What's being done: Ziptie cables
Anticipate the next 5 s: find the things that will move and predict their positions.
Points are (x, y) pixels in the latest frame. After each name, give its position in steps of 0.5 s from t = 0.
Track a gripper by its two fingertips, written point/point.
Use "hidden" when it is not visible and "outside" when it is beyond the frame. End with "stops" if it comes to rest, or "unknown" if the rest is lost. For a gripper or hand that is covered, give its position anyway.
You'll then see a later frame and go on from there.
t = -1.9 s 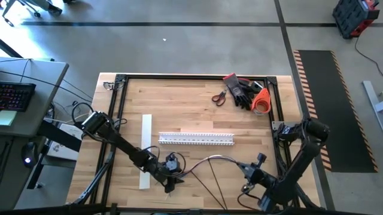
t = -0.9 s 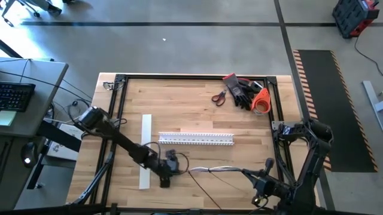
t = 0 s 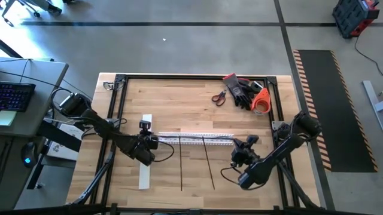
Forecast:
robot's left gripper: (153, 133)/(153, 133) (154, 131)/(154, 131) (153, 133)/(153, 133) (153, 133)/(153, 134) (151, 131)/(151, 135) (169, 143)/(169, 147) (178, 155)/(177, 159) (179, 163)/(178, 167) (189, 175)/(189, 175) (187, 179)/(187, 179) (193, 171)/(193, 171)
robot's right gripper: (235, 140)/(235, 140) (235, 139)/(236, 139) (234, 137)/(234, 137) (235, 136)/(235, 136) (236, 136)/(236, 135) (236, 136)/(236, 136) (236, 138)/(236, 138) (236, 139)/(236, 138) (241, 142)/(241, 138) (228, 158)/(233, 150) (207, 149)/(207, 149)

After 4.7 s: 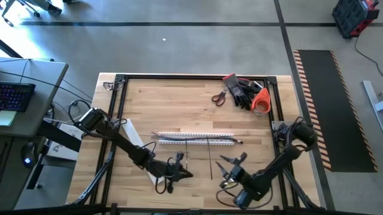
cable bundle with zip ties: (196, 139) (189, 137) (183, 136) stops
white slotted cable duct: (196, 139) (190, 137) (183, 136) stops
robot's left gripper: (193, 176)/(193, 176) (184, 171)/(184, 171) (167, 174)/(167, 175) (157, 146)/(157, 150) (164, 147)/(164, 151) (171, 153)/(171, 155) (167, 158)/(167, 161) (167, 151)/(167, 155) (179, 153)/(179, 159) (181, 157)/(181, 159) (182, 157)/(182, 157)
robot's right gripper: (216, 161)/(220, 156) (202, 142)/(202, 142) (180, 140)/(180, 140) (179, 141)/(179, 141) (185, 148)/(185, 148) (207, 162)/(207, 159) (186, 158)/(187, 152) (178, 154)/(178, 154) stops

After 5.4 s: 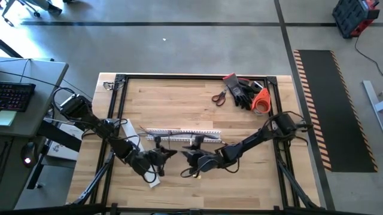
cable bundle with zip ties: (183, 134) (182, 134) (182, 134) (183, 135) (185, 139) (186, 143) (187, 144) (187, 145) (187, 146) (187, 146) (185, 148)
white slotted cable duct: (183, 136) (183, 136) (183, 135) (184, 136) (187, 139) (190, 143) (191, 145) (192, 146) stops
robot's left gripper: (177, 152)/(177, 152) (170, 142)/(170, 142) (164, 138)/(164, 138) (158, 135)/(158, 135) (156, 134)/(156, 134) (158, 133)/(158, 133) (156, 139)/(156, 139) (156, 142)/(156, 142) (155, 140)/(155, 140) (160, 140)/(160, 140) (159, 143)/(159, 143)
robot's right gripper: (181, 150)/(182, 147) (192, 147)/(193, 141) (197, 140)/(198, 136) (199, 139)/(199, 138) (204, 140)/(204, 140) (206, 149)/(206, 149) (209, 154)/(209, 154) stops

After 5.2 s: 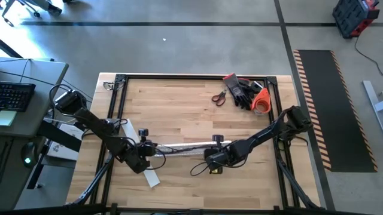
flat white duct cover: (140, 153) (140, 153) (140, 153) (140, 153) (140, 153) (140, 153) (140, 153) (140, 153) (140, 153) (140, 153) (151, 153)
robot's left gripper: (158, 145)/(158, 145) (156, 143)/(156, 143) (152, 148)/(152, 148) (151, 138)/(151, 138) (154, 140)/(154, 140) (156, 142)/(156, 142) (156, 142)/(156, 144) (159, 141)/(159, 146) (154, 142)/(154, 147) (143, 161)/(143, 164) (177, 168)/(177, 169)
robot's right gripper: (208, 152)/(208, 152) (210, 152)/(210, 152) (210, 152)/(210, 152) (210, 153)/(210, 153) (210, 154)/(211, 151) (208, 152)/(209, 145) (188, 152)/(189, 145) (186, 148)/(187, 144) (190, 153)/(191, 149) (190, 168)/(190, 164) (193, 172)/(194, 168)

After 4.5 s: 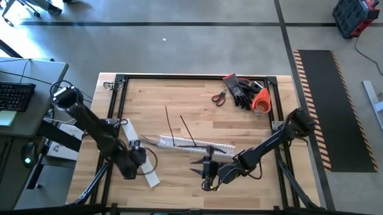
flat white duct cover: (140, 153) (151, 153) (162, 153) (176, 157) (193, 164) (195, 164) (196, 164) (205, 159) stops
robot's left gripper: (143, 161)/(143, 164) (177, 168)/(177, 169) (170, 162)/(170, 164) (156, 154)/(157, 154) (160, 157)/(160, 157) (162, 156)/(162, 156) stops
robot's right gripper: (190, 168)/(190, 164) (193, 172)/(194, 168) (182, 171)/(182, 163) (187, 162)/(187, 159) (201, 170)/(201, 169) (193, 175)/(194, 164) (193, 170)/(195, 157) (203, 164)/(205, 152) (193, 171)/(194, 158) (195, 165)/(196, 153) (195, 162)/(195, 150)

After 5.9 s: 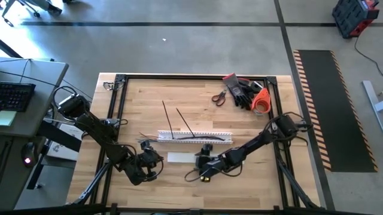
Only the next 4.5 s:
flat white duct cover: (205, 158) (204, 160) (205, 165) (204, 161) (201, 149) (198, 138) (195, 131) (193, 131) stops
robot's left gripper: (164, 159)/(164, 159) (164, 160)/(164, 160) (164, 160)/(164, 160) (164, 160)/(164, 160) (168, 161)/(168, 161) (162, 135)/(162, 135) (165, 122)/(165, 122) (164, 127)/(164, 127) (164, 131)/(164, 131) (164, 132)/(164, 132)
robot's right gripper: (195, 166)/(196, 154) (194, 172)/(194, 160) (191, 170)/(192, 157) (193, 169)/(194, 161) (192, 170)/(192, 161) (181, 146)/(182, 137) (180, 136)/(181, 128) (178, 136)/(178, 128) (179, 138)/(180, 130) (180, 138)/(181, 130)

